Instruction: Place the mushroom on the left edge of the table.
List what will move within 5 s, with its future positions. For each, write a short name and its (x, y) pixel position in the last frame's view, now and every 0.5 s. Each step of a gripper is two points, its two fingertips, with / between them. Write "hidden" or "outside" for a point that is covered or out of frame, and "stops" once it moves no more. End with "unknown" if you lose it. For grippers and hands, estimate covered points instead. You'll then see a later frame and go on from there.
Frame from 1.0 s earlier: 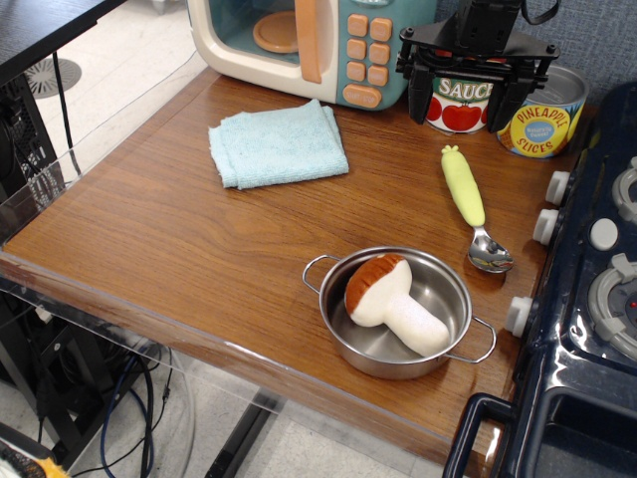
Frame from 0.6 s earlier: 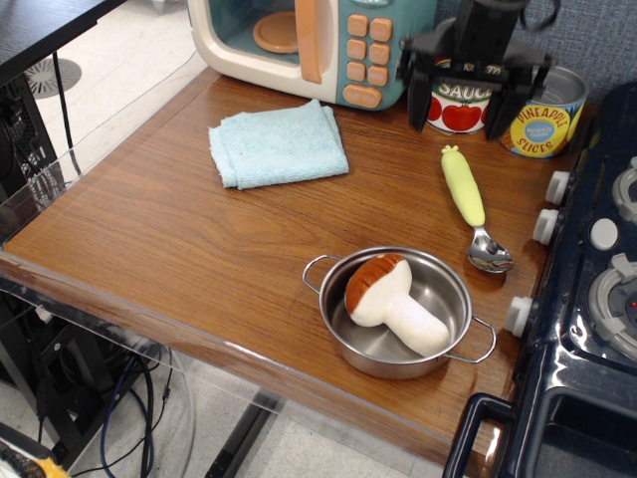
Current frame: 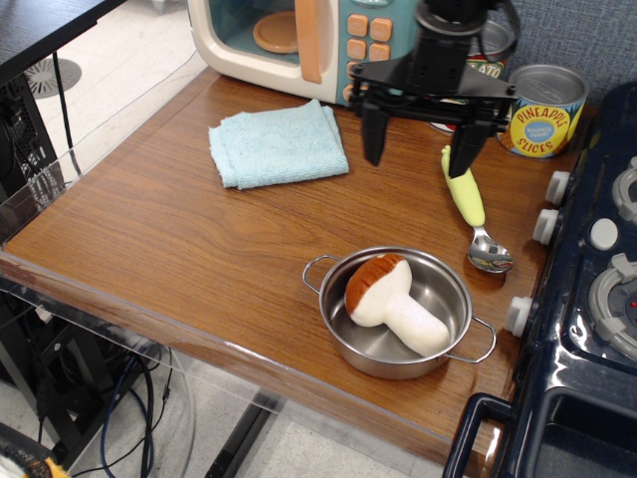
plush mushroom with brown cap: (394, 305) (394, 305) (393, 307) (389, 312) (388, 316) (378, 302) (341, 246) (227, 212) (128, 209) (100, 216) (95, 216)
black robot gripper: (373, 164)/(455, 176) (351, 232)/(438, 249) (355, 286)/(434, 311) (352, 304)/(411, 327) (367, 307)/(397, 320) (353, 293)/(378, 302) (310, 239)/(333, 245) (195, 210)/(219, 213) (100, 209)/(123, 209) (63, 212)/(101, 210) (41, 207)/(105, 202)

